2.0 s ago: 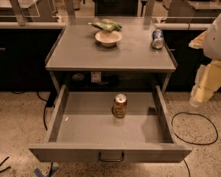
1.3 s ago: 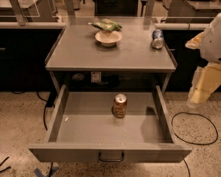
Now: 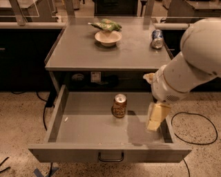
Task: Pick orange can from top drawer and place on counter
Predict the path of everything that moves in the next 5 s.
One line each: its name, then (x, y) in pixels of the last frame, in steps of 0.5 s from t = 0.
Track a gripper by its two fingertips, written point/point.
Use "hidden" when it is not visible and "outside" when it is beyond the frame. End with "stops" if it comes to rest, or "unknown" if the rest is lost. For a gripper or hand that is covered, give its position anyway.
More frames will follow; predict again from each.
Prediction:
robot gripper: (144, 76)/(151, 131) (128, 85)/(132, 134) (122, 88)/(126, 135) (122, 87)/(126, 134) (120, 85)/(124, 131) (119, 84)/(124, 127) (120, 83)/(125, 124) (117, 84)/(123, 126) (111, 84)/(118, 125) (112, 86)/(117, 123) (110, 93)/(114, 117)

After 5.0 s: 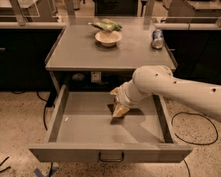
robot gripper: (110, 93)/(114, 117) (111, 100)/(113, 108) (110, 100)/(112, 110) (111, 90)/(115, 120) (112, 83)/(118, 126) (117, 83)/(124, 124) (121, 83)/(130, 122) (121, 86)/(128, 119) (120, 95)/(124, 112) stops

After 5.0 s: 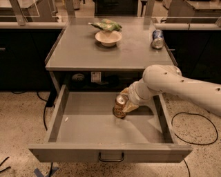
orange can: (121, 106) (121, 103) (121, 96) (124, 90) (126, 84) (128, 76) (128, 68) (126, 54) (126, 50) (123, 51) (121, 52)
robot gripper: (119, 95)/(124, 111) (119, 93)/(124, 109) (119, 85)/(124, 101) (123, 79)/(128, 95) (126, 71)/(131, 89) (128, 62)/(133, 81) (128, 53)/(134, 72) (126, 38)/(133, 58) (125, 34)/(133, 53) (123, 35)/(130, 54) (121, 36)/(129, 54)

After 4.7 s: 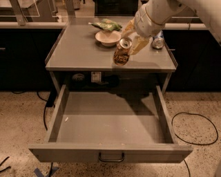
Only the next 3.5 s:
orange can: (123, 52) (121, 52) (118, 51) (116, 50) (116, 50) (116, 51) (119, 54) (123, 56)
robot gripper: (122, 36)/(129, 54) (120, 37)/(128, 53) (120, 37)/(128, 52) (121, 36)/(128, 51) (121, 36)/(128, 51) (121, 38)/(129, 52) (120, 30)/(133, 55) (121, 19)/(140, 55)

